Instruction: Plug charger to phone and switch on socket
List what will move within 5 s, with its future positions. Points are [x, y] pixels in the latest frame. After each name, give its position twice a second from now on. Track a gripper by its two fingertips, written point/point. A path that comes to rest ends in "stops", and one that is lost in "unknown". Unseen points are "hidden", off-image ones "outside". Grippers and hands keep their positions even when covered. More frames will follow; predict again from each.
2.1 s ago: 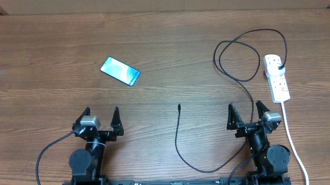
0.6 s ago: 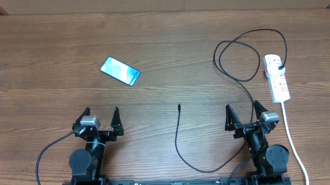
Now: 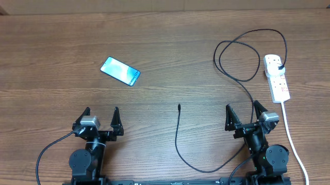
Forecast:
robot's left gripper: [90, 109]/[116, 108] [90, 109]/[116, 108] [90, 109]/[116, 108] [90, 109]/[116, 108] [90, 109]/[116, 108] [90, 109]/[116, 108] [93, 108]/[120, 110] [83, 105]/[114, 107] [85, 91]/[111, 84] [94, 87]/[118, 77] [99, 96]/[120, 80]

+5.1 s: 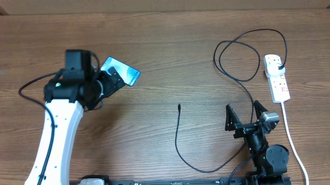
robot's left gripper: [101, 97]/[122, 81] [108, 79]/[129, 60] [113, 85]/[129, 65] [120, 87]/[134, 70] [113, 85]/[126, 67] [113, 79]/[125, 61] [113, 81]/[126, 63] [112, 82]/[125, 64] [113, 83]/[125, 64] stops

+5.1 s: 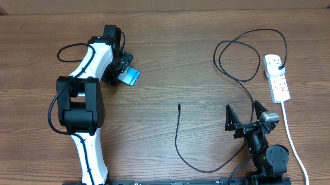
robot's left gripper: [115, 83]/[126, 65] [115, 81]/[126, 63] [115, 85]/[125, 66] [115, 84]/[125, 65] [115, 84]/[125, 64] [114, 84]/[123, 65] [114, 84]/[123, 64] [114, 83]/[123, 64] [110, 81]/[119, 62] stops

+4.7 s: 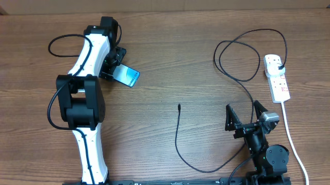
robot's left gripper: [109, 81]/[118, 62] [109, 82]/[119, 64] [111, 81]/[120, 62] [113, 82]/[122, 64] [115, 83]/[124, 65] [116, 83]/[124, 66] stops

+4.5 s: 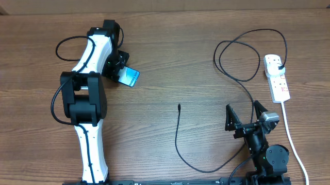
blue-screen smartphone: [120, 73] [120, 73] [120, 73] [121, 70] [123, 62] [135, 59] [149, 58] [159, 58] [166, 57] [160, 53] [159, 51]
robot's left gripper: [117, 81]/[123, 67] [117, 81]/[123, 67] [117, 81]/[123, 68] [116, 75]/[123, 62] [117, 68]/[126, 54] [128, 63]/[139, 50] [151, 61]/[161, 47] [159, 67]/[167, 49] [165, 61]/[170, 42] [157, 56]/[159, 36] [158, 57]/[160, 36]

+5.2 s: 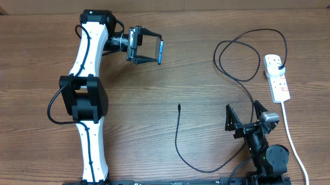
blue-screen smartphone: [160, 51] [159, 52] [159, 54] [159, 56] [159, 59] [162, 60] [163, 60] [163, 60] [161, 62] [158, 66] [157, 70]
robot's left gripper: [158, 57]/[160, 36] [158, 57]/[160, 36] [158, 57]/[160, 36] [157, 59]/[160, 39] [156, 64]/[162, 46] [159, 66]/[167, 49] [160, 66]/[167, 49] [160, 66]/[167, 49] [159, 67]/[167, 50] [153, 72]/[163, 55] [152, 77]/[161, 62]
robot's right gripper: [229, 106]/[254, 102] [229, 106]/[254, 102] [229, 106]/[254, 102] [229, 106]/[254, 102] [229, 106]/[254, 102] [229, 106]/[254, 102] [230, 106]/[256, 102] [234, 89]/[261, 87] [215, 69]/[238, 71] [203, 61]/[219, 69] [190, 67]/[205, 80]

